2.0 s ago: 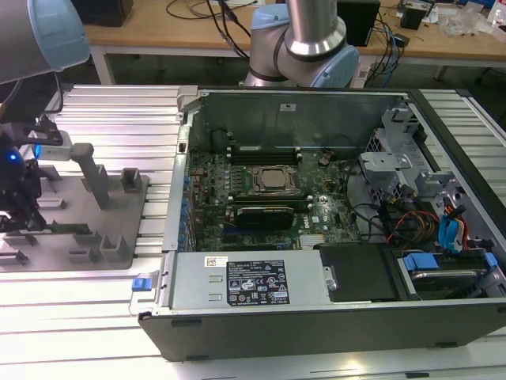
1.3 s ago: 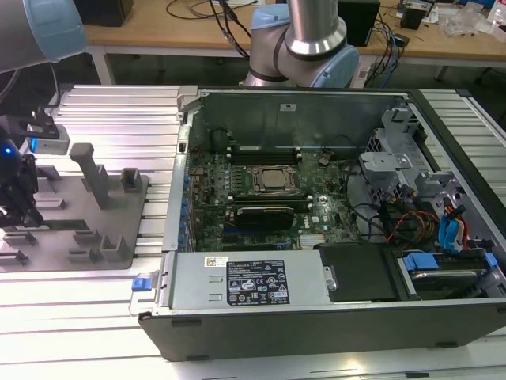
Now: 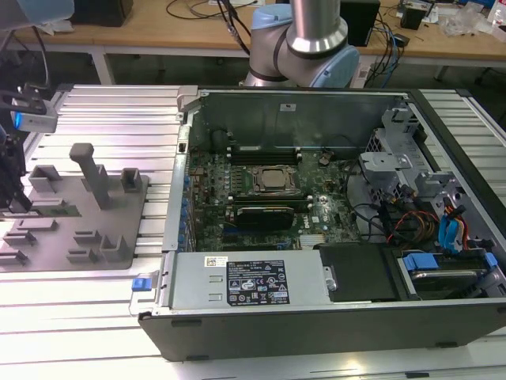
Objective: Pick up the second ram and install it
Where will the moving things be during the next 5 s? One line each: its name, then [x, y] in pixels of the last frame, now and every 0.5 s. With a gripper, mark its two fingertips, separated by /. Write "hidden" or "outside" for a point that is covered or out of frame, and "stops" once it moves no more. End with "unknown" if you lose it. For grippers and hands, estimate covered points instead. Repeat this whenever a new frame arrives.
green RAM stick: [33, 211] [29, 206] [26, 202] [22, 199] [20, 195] [17, 191] [13, 185] [9, 180] [5, 175] [1, 169] [0, 165]
gripper: [8, 223]/[8, 223] [2, 216]/[2, 216] outside outside outside outside outside outside outside outside outside

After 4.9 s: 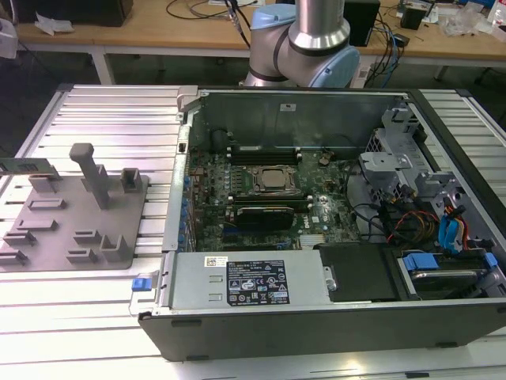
green RAM stick: [0, 166] [0, 159] [0, 152] [0, 143] [0, 137] [0, 131] [0, 125] [1, 120] [6, 120] [10, 120] [15, 120]

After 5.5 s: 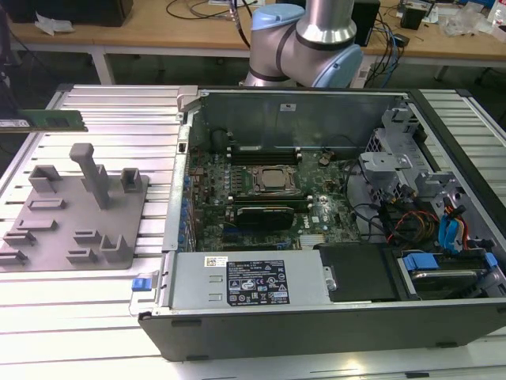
green RAM stick: [20, 120] [41, 121] [62, 121] [83, 121] [107, 121] [133, 125] [157, 130] [181, 134] [202, 136] [222, 138] [241, 140]
gripper: outside [16, 127]/[16, 127] [32, 127]/[32, 127] [59, 128]/[59, 128] [87, 128]/[87, 128] [114, 129]/[114, 129] [136, 136]/[136, 136] [166, 142]/[166, 142] [186, 144]/[186, 144] [211, 147]/[211, 147] [230, 149]/[230, 149]

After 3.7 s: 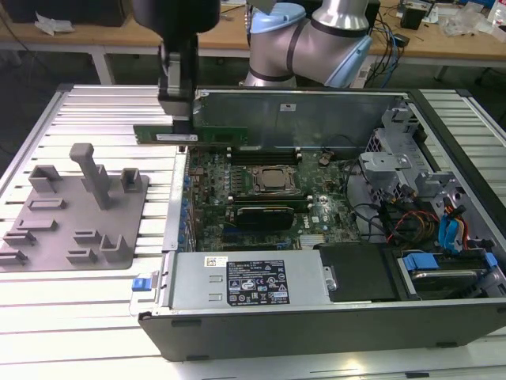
green RAM stick: [191, 135] [210, 137] [230, 139] [249, 141] [261, 142] [263, 144] [264, 146] [265, 148] [268, 149] [274, 151] [274, 152]
gripper: [174, 143]/[174, 143] [199, 146]/[199, 146] [216, 148]/[216, 148] [240, 150]/[240, 150] [251, 151]/[251, 151] [253, 153]/[253, 153] [254, 155]/[254, 155] [254, 157]/[254, 157] [256, 159]/[256, 159] [262, 160]/[262, 160] [264, 163]/[264, 163]

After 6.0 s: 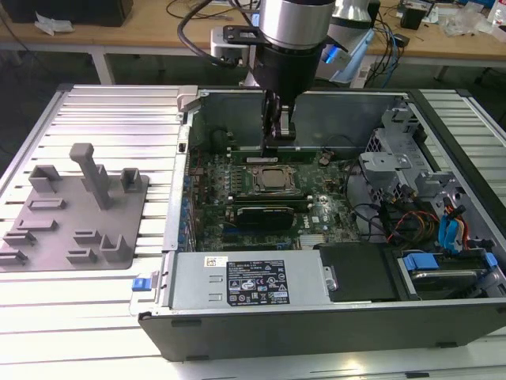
green RAM stick: [274, 158] [273, 162] [272, 167] [273, 168] [273, 169] [274, 170] [274, 171] [274, 173] [274, 175] stops
gripper: [262, 166]/[262, 166] [262, 169]/[262, 169] [261, 176]/[261, 176] [262, 179]/[262, 179] [263, 179]/[263, 179] [263, 179]/[263, 179] [263, 179]/[263, 179] [263, 182]/[263, 182] [263, 185]/[263, 185] stops

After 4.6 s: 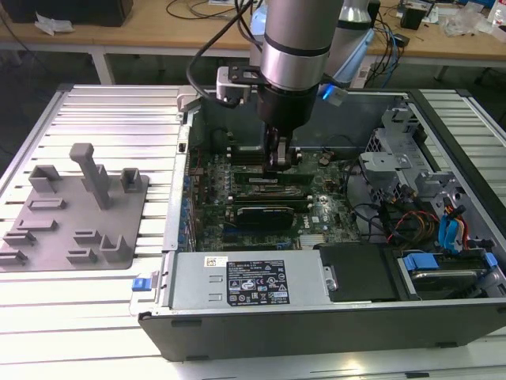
green RAM stick: [274, 179] [274, 180] [272, 183] [272, 185] [272, 187] [272, 188] [271, 190] stops
gripper: [262, 187]/[262, 187] [262, 189]/[262, 189] [262, 191]/[262, 191] [261, 194]/[261, 194] [260, 195]/[260, 195] [260, 198]/[260, 198] [260, 199]/[260, 199] stops

